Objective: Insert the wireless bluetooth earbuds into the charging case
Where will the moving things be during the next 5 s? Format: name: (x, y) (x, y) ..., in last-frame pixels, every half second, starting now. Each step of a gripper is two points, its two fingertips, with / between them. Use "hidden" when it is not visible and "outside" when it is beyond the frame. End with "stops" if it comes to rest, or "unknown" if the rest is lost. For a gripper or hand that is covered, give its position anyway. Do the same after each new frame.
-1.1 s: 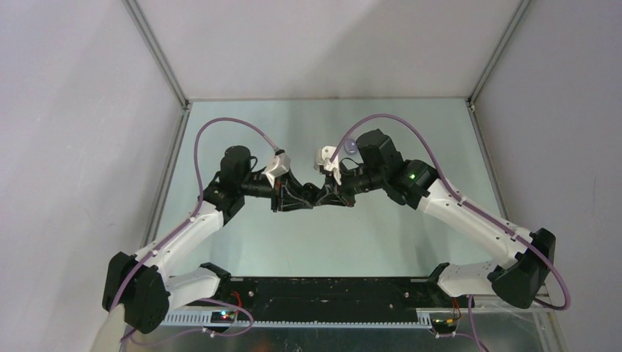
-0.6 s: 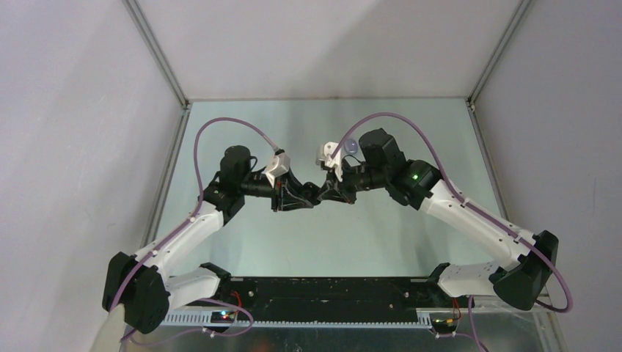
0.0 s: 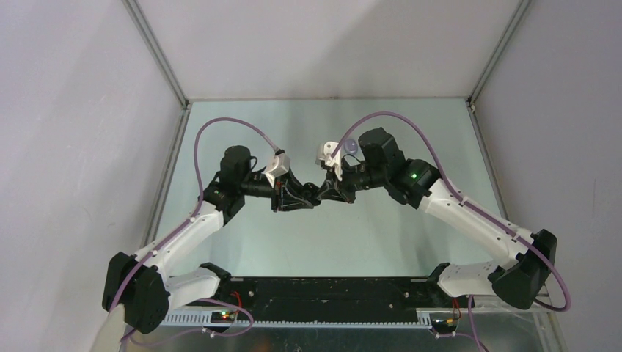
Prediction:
black earbud charging case: (311, 193) (310, 196) (309, 197) (309, 195) (310, 194) (311, 194) (311, 197) (311, 198) (311, 188) (312, 167) (312, 147)
robot's left gripper: (315, 199)/(314, 205) (313, 203)/(313, 208) (313, 205)/(312, 210) (313, 202)/(312, 207) (314, 200)/(313, 206) (314, 200)/(313, 206) (314, 200)/(313, 206) (314, 200)/(313, 206) (314, 200)/(313, 206) (318, 175)/(320, 179) (315, 149)/(318, 151)
robot's right gripper: (317, 196)/(317, 195) (314, 200)/(314, 199) (313, 203)/(313, 202) (312, 200)/(312, 200) (313, 202)/(313, 197) (313, 204)/(314, 194) (324, 188)/(325, 182) (312, 211)/(312, 193) (312, 208)/(312, 195) (349, 166)/(362, 143) (363, 154)/(378, 137)

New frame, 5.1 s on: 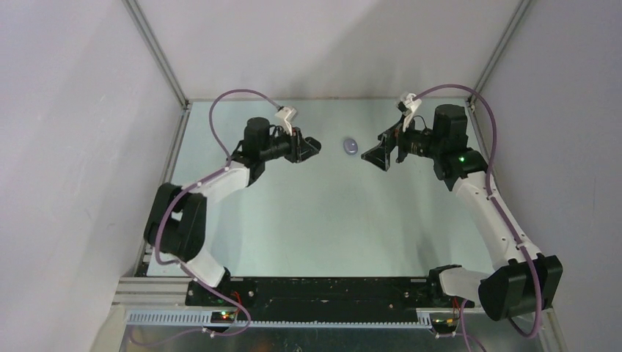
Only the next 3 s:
black earbud charging case: (312, 145) (313, 145) (315, 150) (319, 151) (320, 157) stops
robot's left gripper: (314, 148)/(318, 150) (316, 148)/(319, 148) (317, 154)/(321, 153) (320, 157)/(324, 156) (317, 158)/(331, 153) (287, 166)/(304, 167) (220, 153)/(246, 167)
robot's right gripper: (362, 155)/(377, 137) (361, 155)/(376, 138) (362, 155)/(377, 137) (362, 155)/(377, 138) (361, 156)/(375, 139) (396, 141)/(418, 127) (419, 176)/(451, 162)

